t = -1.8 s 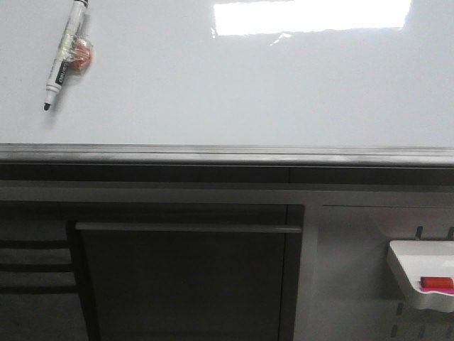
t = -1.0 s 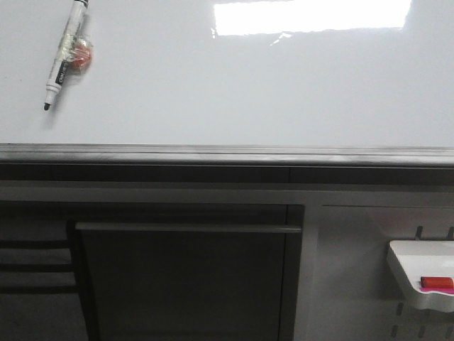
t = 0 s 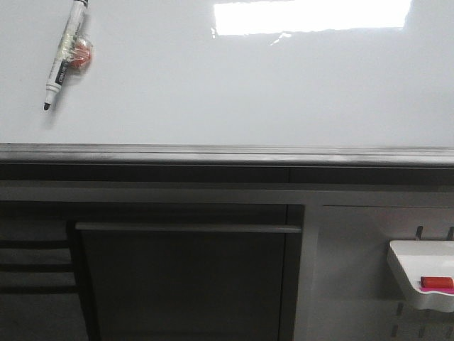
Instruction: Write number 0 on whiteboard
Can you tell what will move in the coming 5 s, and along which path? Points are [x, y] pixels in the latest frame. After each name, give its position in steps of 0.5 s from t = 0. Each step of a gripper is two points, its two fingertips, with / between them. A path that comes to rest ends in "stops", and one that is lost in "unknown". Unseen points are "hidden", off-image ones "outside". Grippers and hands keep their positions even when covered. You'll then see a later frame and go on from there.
left gripper: outside outside outside outside outside [13, 17]/[0, 14] [63, 57]/[27, 53] [74, 70]/[35, 66] [76, 77]/[37, 72] [78, 89]/[47, 85] [74, 84]/[53, 81]

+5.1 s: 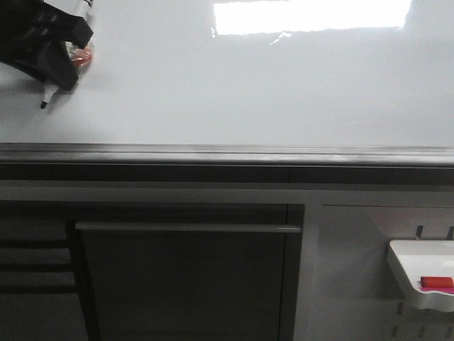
white marker with taped red magnet: [67, 50] [90, 38] [114, 26] [133, 17] [132, 17] [131, 16] [133, 16] [146, 16] hidden [377, 11] [324, 22]
left gripper: [73, 83]/[54, 80] [85, 89]/[63, 80] [97, 95]/[72, 80] [106, 99]/[79, 79] [106, 99]/[79, 79] [106, 99]/[79, 79] [107, 99]/[80, 79] [113, 90]/[84, 75] outside outside outside
right gripper: outside outside outside outside outside outside outside outside outside [411, 1]/[430, 14] [345, 10]/[363, 21]

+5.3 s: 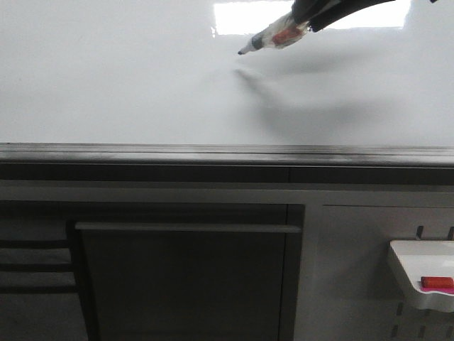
white marker with taped red magnet: [285, 29] [273, 77] [281, 32] [272, 26] hidden hidden hidden hidden hidden hidden hidden
right gripper: [296, 16]/[313, 26] [278, 67]/[297, 75] [291, 18]/[308, 28] [282, 13]/[298, 23] outside outside outside outside outside outside outside

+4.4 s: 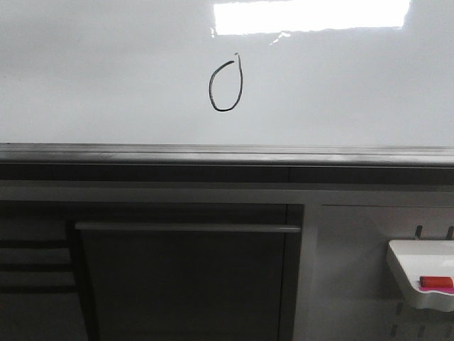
white marker with taped red magnet: hidden hidden [48, 27] [53, 41] [55, 46] stops
left gripper: outside outside [54, 69]/[32, 67] [67, 79]/[38, 77] [63, 46]/[29, 46] outside outside outside outside outside outside

